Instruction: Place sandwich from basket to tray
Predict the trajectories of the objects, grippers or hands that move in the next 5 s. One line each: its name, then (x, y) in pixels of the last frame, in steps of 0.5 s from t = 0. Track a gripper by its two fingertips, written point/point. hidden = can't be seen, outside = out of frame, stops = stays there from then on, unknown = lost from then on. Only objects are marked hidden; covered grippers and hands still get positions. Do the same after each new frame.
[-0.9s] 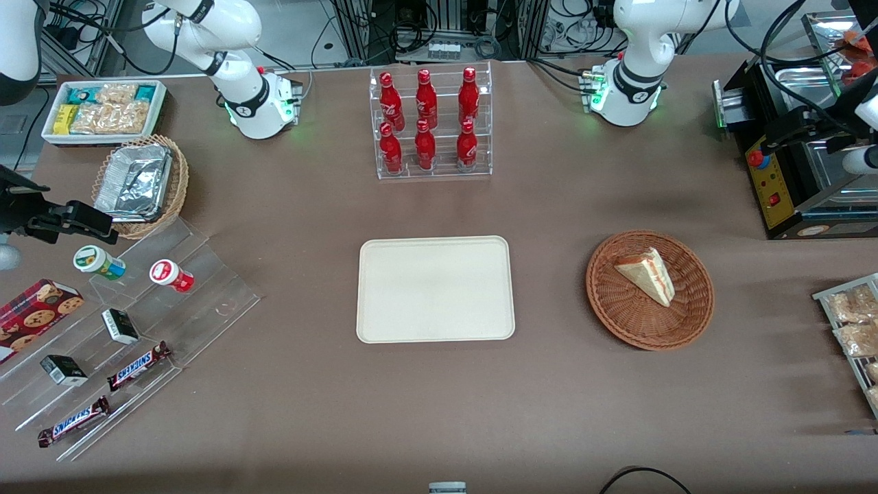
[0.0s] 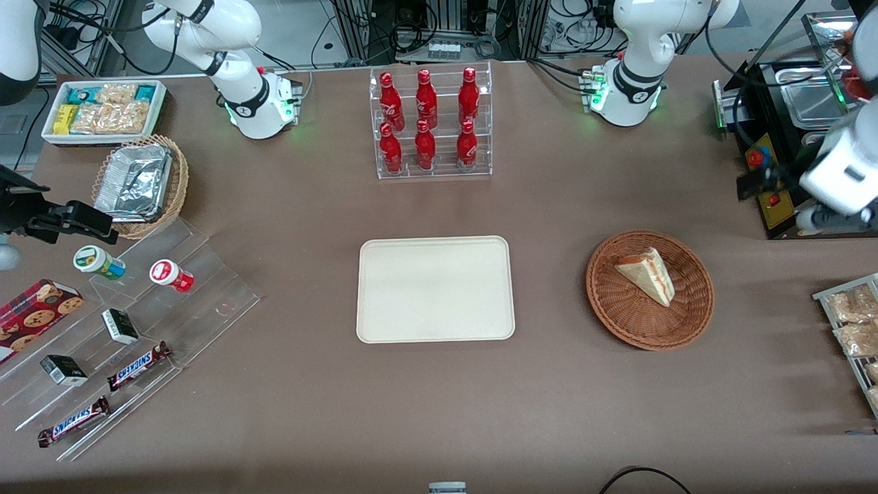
triangular sandwich: (649, 276) (649, 276) (649, 276) (649, 276) (649, 276) (649, 276) (649, 276) (650, 279) (631, 269) (553, 265) (489, 273)
gripper: (743, 194)/(799, 191) (710, 251)/(749, 234) (678, 272)/(709, 250) (670, 271)/(697, 248) (645, 277)/(671, 254) (641, 278)/(667, 255) (637, 275)/(658, 256) (644, 272)/(651, 264) (638, 254)/(643, 251) (548, 241)/(555, 239) (483, 254)/(489, 254)

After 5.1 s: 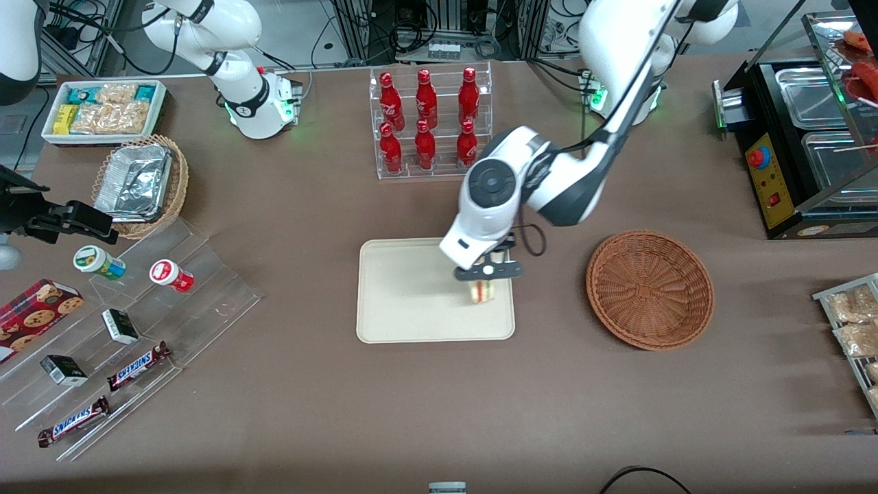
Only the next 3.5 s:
triangular sandwich: (480, 274) (442, 279) stops
gripper: (476, 255)/(482, 255) (439, 262)/(445, 262) (437, 263)/(443, 263) (430, 267)/(452, 268) (442, 255)/(485, 253) (553, 208)/(604, 192) (680, 160)/(739, 149) (759, 125)/(820, 124)

